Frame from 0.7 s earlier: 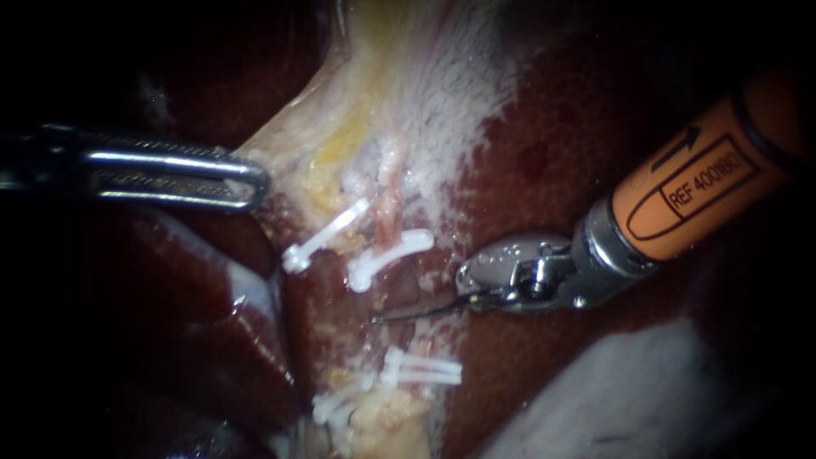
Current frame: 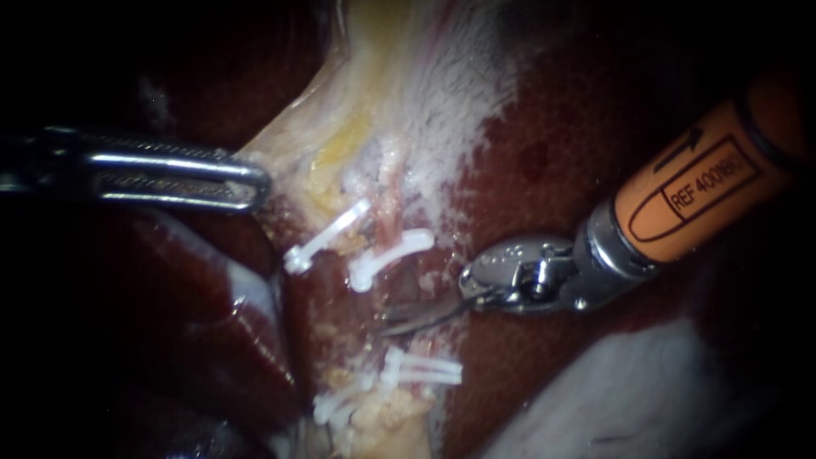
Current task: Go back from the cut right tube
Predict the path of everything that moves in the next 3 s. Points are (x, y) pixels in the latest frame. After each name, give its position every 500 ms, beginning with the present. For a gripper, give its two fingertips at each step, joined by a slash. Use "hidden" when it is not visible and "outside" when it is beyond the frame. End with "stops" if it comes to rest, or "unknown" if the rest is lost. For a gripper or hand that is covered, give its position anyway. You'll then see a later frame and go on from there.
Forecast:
gallbladder with clipped tubes: (363, 121) (362, 121) (361, 121) (361, 117) (369, 119) (376, 120) (383, 121)
left gripper (forceps): (267, 180)/(263, 199) (263, 180)/(259, 199) (261, 180)/(258, 199) (264, 171)/(260, 189) (290, 183)/(286, 199) (317, 195)/(313, 210) (338, 204)/(334, 218)
right gripper (curved scissors): (380, 316)/(381, 334) (400, 302)/(409, 340) (481, 265)/(495, 312) (486, 256)/(516, 323) (486, 250)/(517, 318) (487, 244)/(517, 314) (487, 238)/(518, 311)

